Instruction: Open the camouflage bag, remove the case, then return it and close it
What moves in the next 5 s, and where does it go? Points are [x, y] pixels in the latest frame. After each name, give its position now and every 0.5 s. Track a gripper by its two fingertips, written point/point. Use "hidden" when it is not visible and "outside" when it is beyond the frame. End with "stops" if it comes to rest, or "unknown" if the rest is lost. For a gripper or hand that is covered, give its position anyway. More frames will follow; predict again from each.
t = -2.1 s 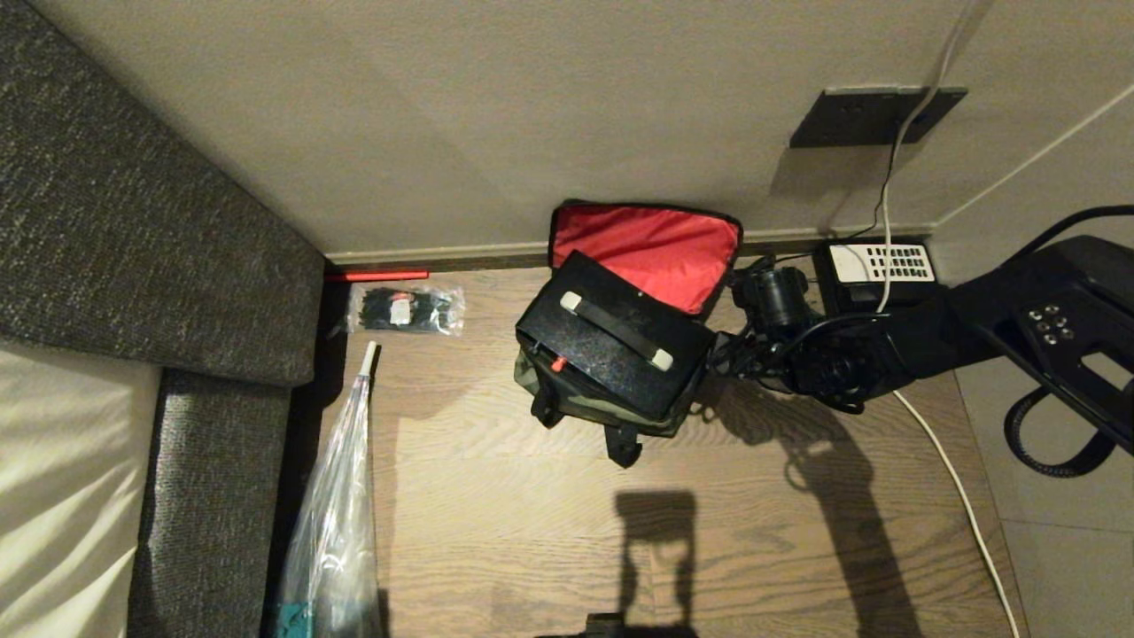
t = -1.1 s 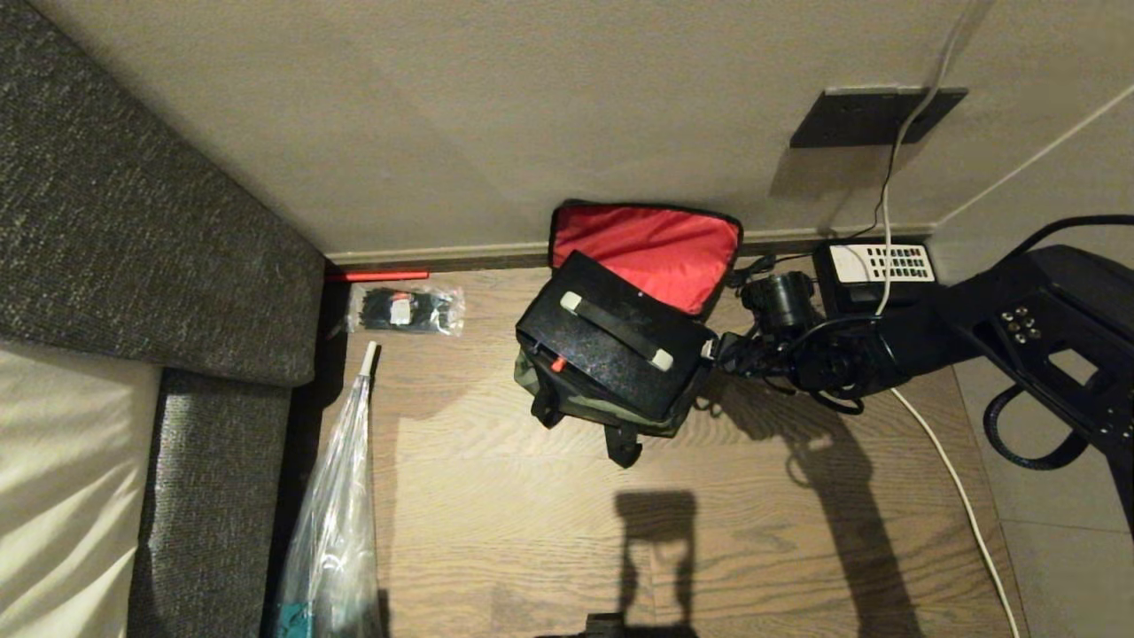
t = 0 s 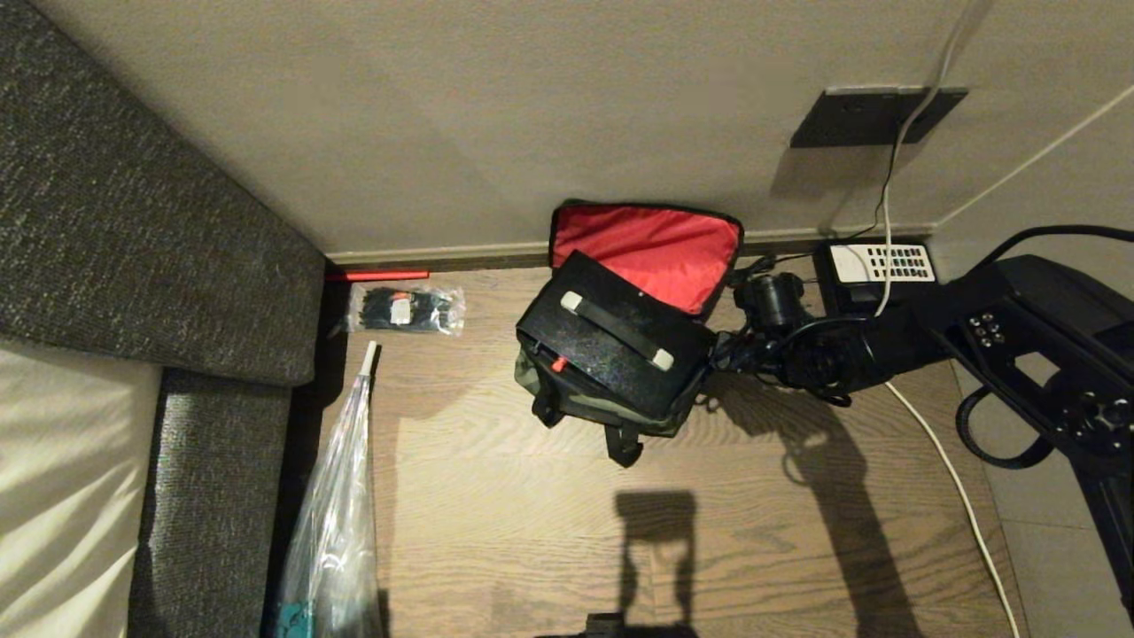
camouflage bag: [624, 333] [638, 333] [638, 330] [645, 333] [651, 336] stops
black case with handle: [615, 342] [628, 344] [629, 342] [635, 347] [641, 353] stops
robot's right gripper: [720, 347]/[756, 357] [740, 348]/[741, 349] [737, 325]/[739, 325] [740, 327]/[742, 327] [732, 352]/[746, 354] [718, 365]/[768, 370] [700, 387]/[765, 398] [688, 342]/[754, 361] [736, 270]/[790, 298] [761, 266]/[806, 298] [737, 265]/[773, 294]

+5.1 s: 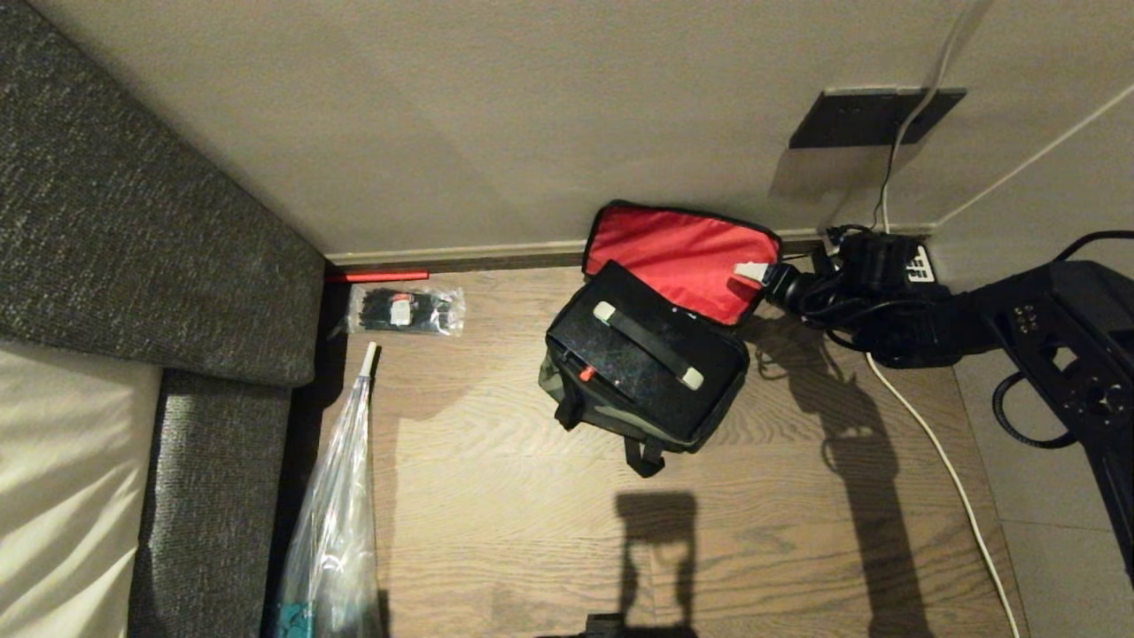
camouflage bag: [656, 339] [656, 339] [658, 339] [666, 340] [679, 346] [688, 359] [688, 368] [682, 378] [677, 390] stops
black case with handle: [645, 356] [645, 356] [647, 356] [656, 357] [673, 361] [685, 373] [689, 379] [686, 388] [681, 400] stops
robot's right gripper: [736, 263]/[771, 290] [738, 268]/[761, 282] [755, 275]/[757, 275] [764, 284]/[766, 285] [770, 282]/[772, 282] [775, 325]/[777, 324] [761, 397]/[763, 395] [756, 430]/[758, 428] [744, 464]/[746, 462] [708, 473]/[731, 446] [720, 445]/[763, 408]

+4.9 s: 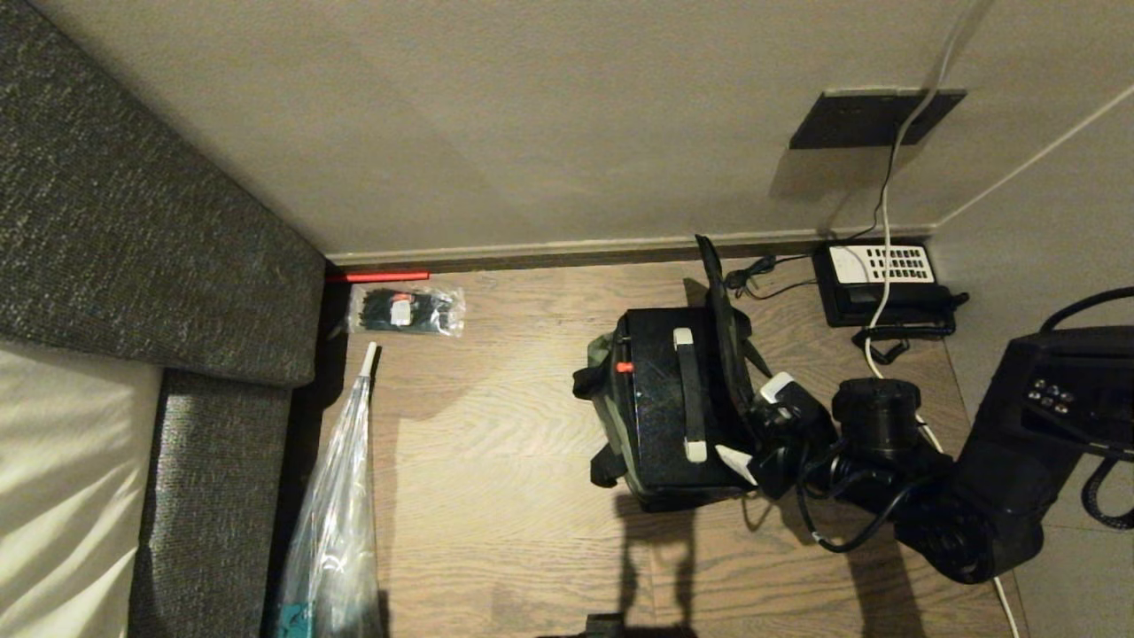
camouflage bag: [677, 393] [679, 393] [682, 393] [682, 403] [681, 414] [680, 425] [661, 448] [656, 458] [652, 460] stops
black case with handle: [680, 404] [680, 404] [680, 404] [679, 414] [678, 425] [677, 437] [654, 461] [639, 469] [633, 471] stops
robot's right gripper: [717, 453]/[757, 416] [723, 411]/[775, 371] [724, 366]/[781, 332] [752, 381]/[769, 370] [760, 431]/[762, 429] [746, 464]/[747, 462] [707, 502]/[709, 500] [640, 486]/[642, 484] [611, 500]/[613, 499] [583, 499]/[615, 475] [573, 500]/[626, 472]

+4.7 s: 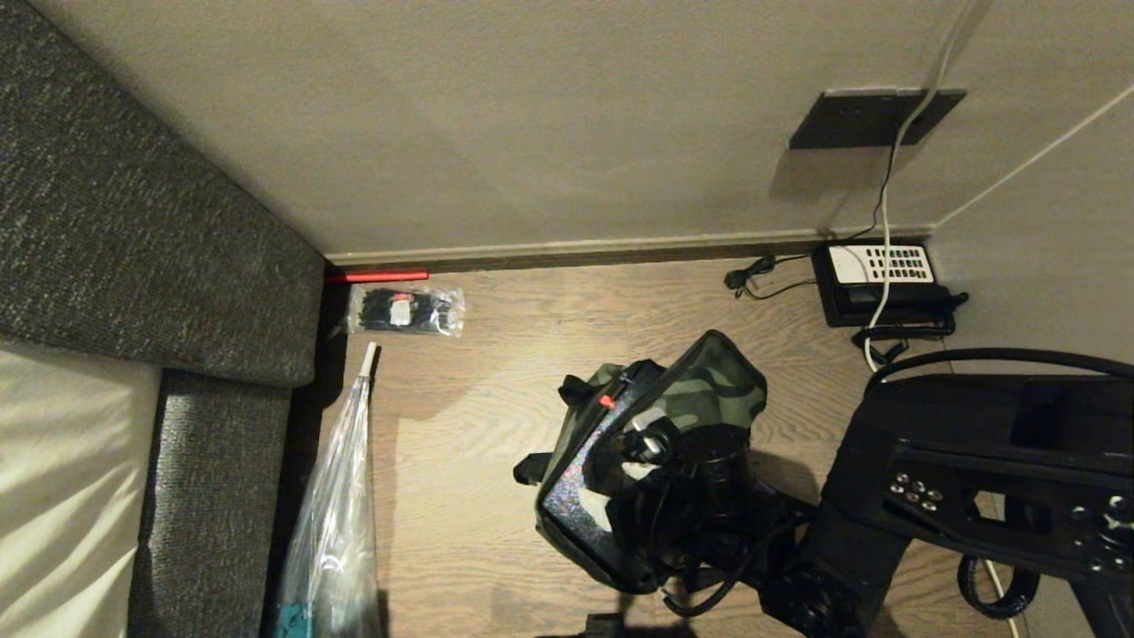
camouflage bag: [647, 463] [647, 463] [647, 463] [647, 463] [647, 463] [647, 463] [647, 463] [647, 466] [644, 477] [642, 496] [640, 515]
black case with handle: [626, 473] [626, 473] [626, 473] [626, 473] [626, 473] [626, 473] [626, 473] [626, 476] [624, 488] [623, 507] [622, 526]
robot's right gripper: [572, 497]/[616, 468] [570, 498]/[630, 474] [569, 466]/[640, 456] [659, 423]/[704, 420] [978, 458]/[980, 458] outside outside stops

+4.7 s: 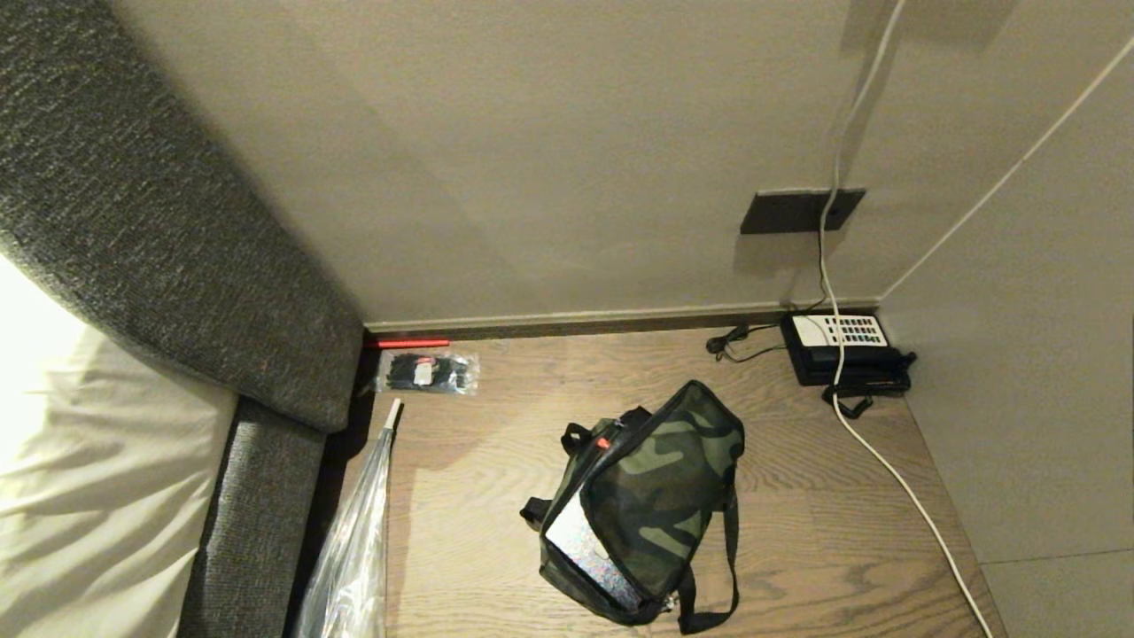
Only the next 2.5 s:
camouflage bag: [641, 505] [639, 524] [637, 544] [635, 563] [634, 586] [635, 605]
black case with handle: [622, 516] [621, 536] [621, 556] [619, 576] [618, 598] [619, 618]

